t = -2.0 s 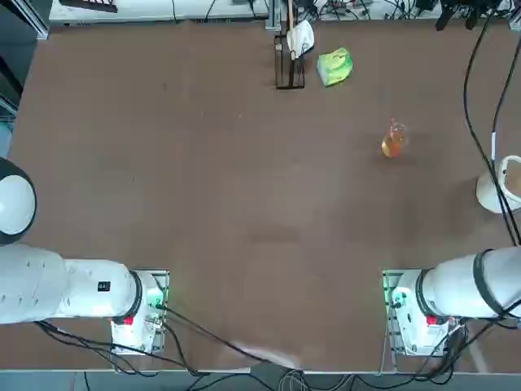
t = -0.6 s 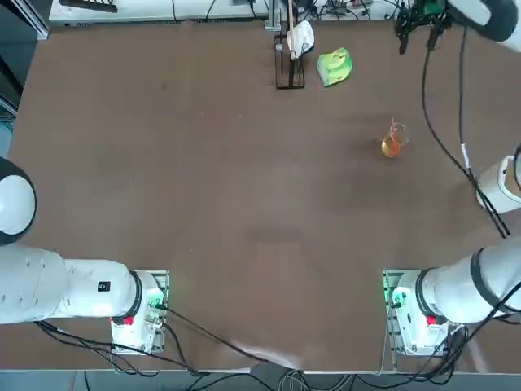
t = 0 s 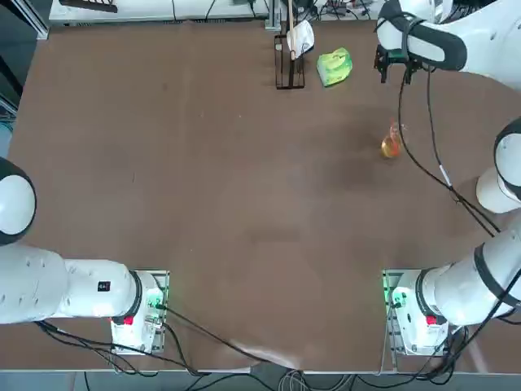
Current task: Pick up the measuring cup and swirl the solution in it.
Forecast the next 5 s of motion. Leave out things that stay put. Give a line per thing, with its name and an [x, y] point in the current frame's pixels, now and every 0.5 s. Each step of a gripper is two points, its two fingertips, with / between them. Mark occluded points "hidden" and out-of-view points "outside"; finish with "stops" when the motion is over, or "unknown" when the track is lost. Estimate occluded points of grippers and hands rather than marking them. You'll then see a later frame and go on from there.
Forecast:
right gripper: [383, 82]/[408, 84] [379, 102]/[401, 106] [380, 111]/[400, 116] [384, 117]/[401, 123] [387, 119]/[403, 125] [388, 120]/[403, 125] [387, 120]/[402, 125] [386, 121]/[400, 126] [386, 123]/[399, 127] stops

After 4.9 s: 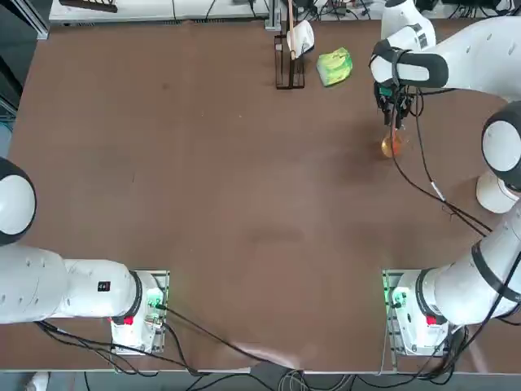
red-orange stirring stick: [393, 137] [393, 137] [394, 136] [395, 133] [396, 130] [396, 129] [398, 127] [399, 127] [399, 129] stops
right gripper: [387, 125]/[398, 129] [388, 125]/[397, 129] [391, 125]/[396, 127] [391, 122]/[396, 124] [394, 120]/[399, 121] [396, 119]/[401, 119] [398, 116]/[403, 117] [400, 115]/[405, 116] [399, 118]/[405, 119] stops

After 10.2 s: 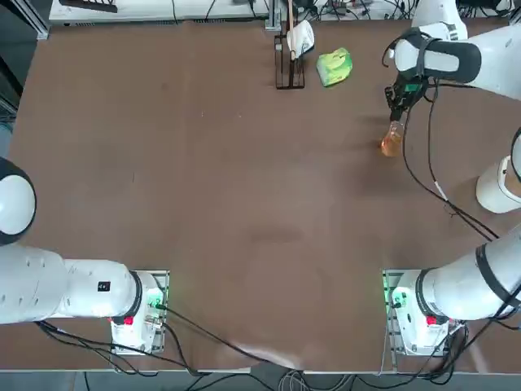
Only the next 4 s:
right gripper: [392, 121]/[397, 121] [393, 124]/[398, 125] [398, 125]/[403, 125] [397, 124]/[404, 123] [390, 125]/[405, 121] [392, 107]/[413, 102] [397, 83]/[422, 78] [408, 58]/[436, 54] [428, 38]/[457, 35]

